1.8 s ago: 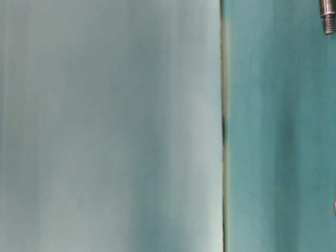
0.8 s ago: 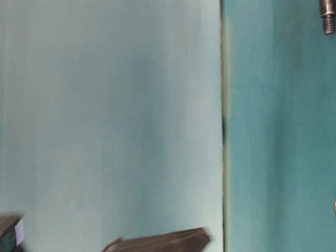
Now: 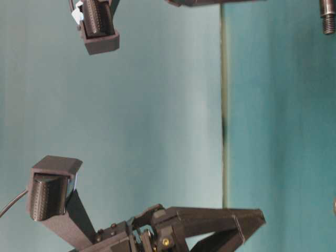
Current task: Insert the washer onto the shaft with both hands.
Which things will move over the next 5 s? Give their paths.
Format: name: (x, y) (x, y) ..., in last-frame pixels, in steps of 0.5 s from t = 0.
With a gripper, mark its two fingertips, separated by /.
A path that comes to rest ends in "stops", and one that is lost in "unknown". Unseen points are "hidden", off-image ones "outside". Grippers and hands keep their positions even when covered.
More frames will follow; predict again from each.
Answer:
left gripper: (261, 214)/(264, 218) (282, 212)/(304, 225) (308, 209)/(330, 227) (325, 202)/(335, 218) (326, 199)/(335, 213) (334, 203)/(335, 217) (335, 203)/(335, 214) (335, 202)/(335, 211) stops
right gripper: (265, 0)/(268, 0) (283, 1)/(295, 0) (298, 1)/(316, 0) (306, 0)/(326, 0) (311, 0)/(331, 0) (313, 0)/(333, 0) (316, 0)/(335, 0) stops

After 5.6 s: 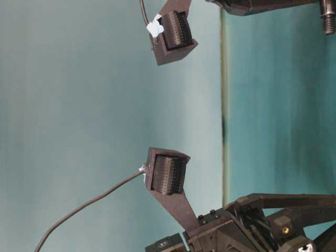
threaded steel shaft: (328, 4) (328, 4) (328, 4) (328, 4) (328, 4) (328, 4) (328, 4) (327, 4) (322, 1) (306, 2) (280, 3)
left gripper: (335, 202)/(335, 211) (335, 202)/(335, 211) (335, 202)/(335, 210) (335, 204)/(335, 208) (335, 204)/(335, 208) (335, 204)/(335, 208) (335, 204)/(335, 208) (335, 204)/(335, 208) (335, 204)/(335, 208) (329, 200)/(332, 205) (289, 187)/(295, 192)
right gripper: (319, 0)/(335, 0) (319, 0)/(335, 0) (320, 0)/(335, 0) (326, 0)/(333, 0) (327, 0)/(333, 0) (328, 0)/(334, 0) (328, 0)/(334, 0) (328, 0)/(333, 0) outside outside (295, 0)/(300, 0)

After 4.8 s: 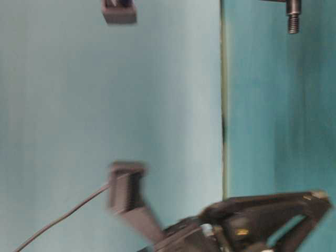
threaded steel shaft: (293, 3) (258, 3) (255, 10) (254, 28) (253, 45) (253, 54) (252, 58) (252, 61) (251, 64) (250, 67) (250, 69)
silver ring washer: (321, 201) (232, 174) (208, 151) (216, 124) (223, 101) (230, 92) (237, 84) (238, 79) (242, 74) stops
left gripper: (324, 197)/(329, 202) (234, 172)/(238, 175) (210, 148)/(214, 149) (218, 120)/(221, 120) (225, 96)/(229, 95) (231, 86)/(235, 85) (239, 77)/(243, 76) (241, 72)/(244, 71) (244, 67)/(248, 65) (240, 64)/(244, 62) (223, 67)/(228, 64)
right gripper: (295, 0)/(300, 0) outside outside outside (265, 33)/(268, 39) (264, 44)/(266, 51) (264, 49)/(265, 55) (264, 52)/(265, 59) (265, 55)/(265, 61) (265, 57)/(264, 63) (263, 58)/(263, 65)

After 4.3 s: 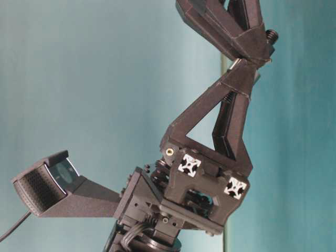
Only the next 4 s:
silver ring washer: (244, 71) (244, 74) (244, 76) (245, 79) stops
left gripper: (246, 64)/(250, 61) (229, 66)/(234, 64) (213, 68)/(218, 66) (197, 71)/(202, 68) (181, 146)/(186, 146) (166, 223)/(171, 225) stops
right gripper: (265, 57)/(265, 63) (264, 58)/(264, 64) (262, 59)/(263, 65) (261, 60)/(261, 67) stops

